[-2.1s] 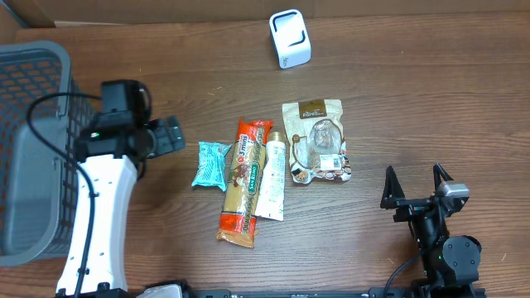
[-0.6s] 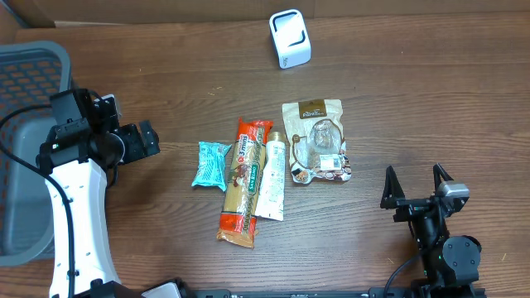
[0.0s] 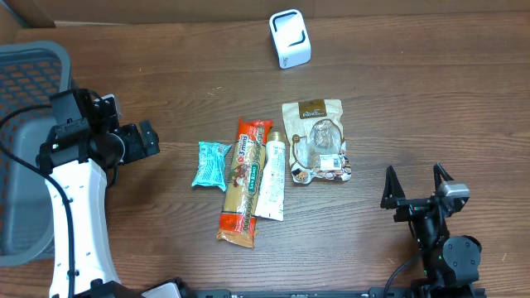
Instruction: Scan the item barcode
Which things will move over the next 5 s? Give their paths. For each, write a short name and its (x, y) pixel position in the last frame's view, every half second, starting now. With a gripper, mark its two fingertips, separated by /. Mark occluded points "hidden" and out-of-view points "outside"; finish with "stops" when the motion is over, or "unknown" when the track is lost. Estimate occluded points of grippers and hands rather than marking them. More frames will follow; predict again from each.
beige and brown snack pouch: (316, 141) (316, 141) (316, 141) (316, 141) (316, 141) (316, 142) (316, 142) (325, 138) (332, 136) (334, 136) (340, 139)
right gripper: (390, 166)/(436, 164) (373, 175)/(418, 161) (364, 152)/(405, 142) (328, 134)/(345, 127) (288, 141)/(307, 137) (277, 156)/(301, 149) (276, 158)/(301, 151) (309, 152)/(324, 139) (320, 139)/(331, 127) (299, 115)/(312, 114) (296, 102)/(311, 106)

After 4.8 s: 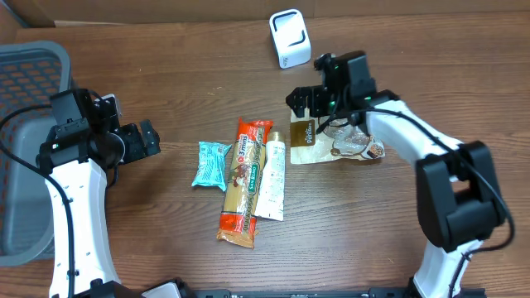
beige and brown snack pouch: (335, 136) (346, 144) (356, 152) (363, 156) (363, 156) (362, 156) (354, 155) (337, 154) (347, 144) (349, 155) (343, 138)
right gripper: (287, 100)/(301, 106) (310, 105)/(326, 107) (334, 109)/(350, 107) (360, 121)/(375, 118) (382, 141)/(394, 141) (373, 148)/(384, 148) (354, 144)/(360, 146) (343, 151)/(345, 153) (354, 139)/(356, 141) (356, 148)/(359, 150) (347, 133)/(349, 136)

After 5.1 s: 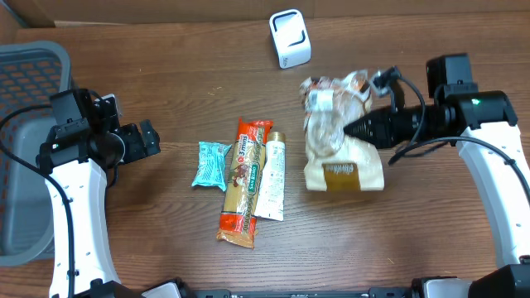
beige and brown snack pouch: (341, 132) (332, 46) (334, 38) (326, 41) (325, 43) (330, 52) (348, 67) (384, 104) (405, 151) (402, 170) (399, 171)
right gripper: (344, 129)/(347, 132) (330, 55)/(334, 55) (333, 41)/(337, 39) (326, 45)/(330, 46) (325, 46)/(329, 48) (329, 53)/(334, 55) (351, 65)/(354, 67) (391, 100)/(394, 103) (414, 142)/(416, 145) (417, 156)/(426, 161) (385, 143)/(400, 148)

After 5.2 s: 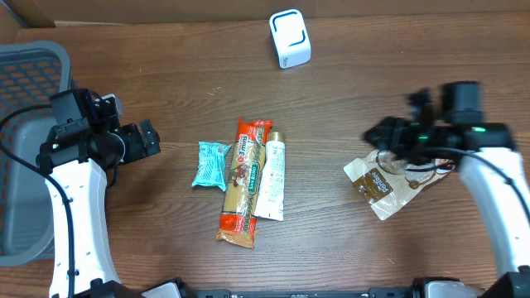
white tube with gold cap: (272, 177) (272, 177) (272, 177) (271, 177) (264, 175) (264, 176) (264, 176) (277, 173) (291, 165) (297, 161) (297, 161)
right gripper: (364, 136)/(379, 139) (327, 144)/(342, 145) (290, 152)/(304, 151) (274, 160)/(287, 158) (270, 163)/(280, 162) (258, 162)/(275, 162) (256, 167)/(272, 165) (269, 168)/(283, 165) (274, 154)/(292, 154) (298, 138)/(315, 138) (300, 148)/(318, 148)

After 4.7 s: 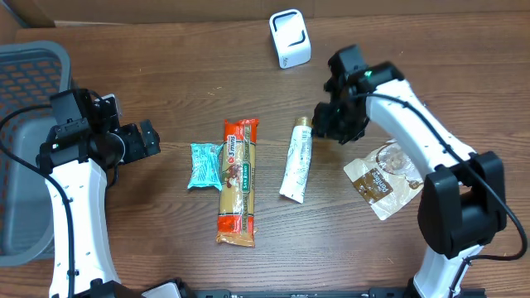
white tube with gold cap: (297, 161) (297, 161) (299, 162) (307, 158) (304, 160) (296, 164) (297, 165) (297, 165) (300, 165) (299, 162) (315, 131)
right gripper: (313, 130)/(328, 131) (291, 161)/(311, 159) (291, 175)/(310, 172) (296, 175)/(317, 172) (293, 183)/(314, 175) (285, 187)/(308, 176) (282, 168)/(313, 159) (289, 179)/(315, 167) (297, 179)/(314, 171) (297, 175)/(307, 170) (309, 151)/(315, 152)

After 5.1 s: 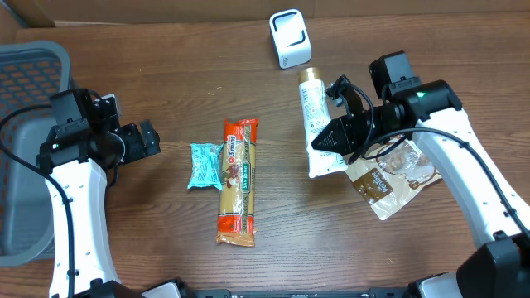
beige and brown snack pouch: (399, 171) (399, 171) (399, 171) (399, 171) (399, 171) (399, 171) (399, 171) (399, 171) (401, 172) (413, 180) (423, 190)
white tube with gold cap: (319, 124) (315, 122) (313, 61) (311, 26) (310, 29) (308, 32) (318, 38) (346, 70) (355, 146) (375, 147) (402, 142)
right gripper: (312, 145)/(318, 147) (307, 143)/(313, 146) (306, 83)/(314, 84) (310, 40)/(318, 38) (313, 40)/(320, 38) (316, 40)/(323, 38) (323, 50)/(331, 48) (342, 97)/(353, 96) (347, 163)/(359, 163) (361, 163)/(372, 167) (386, 157)/(396, 164)

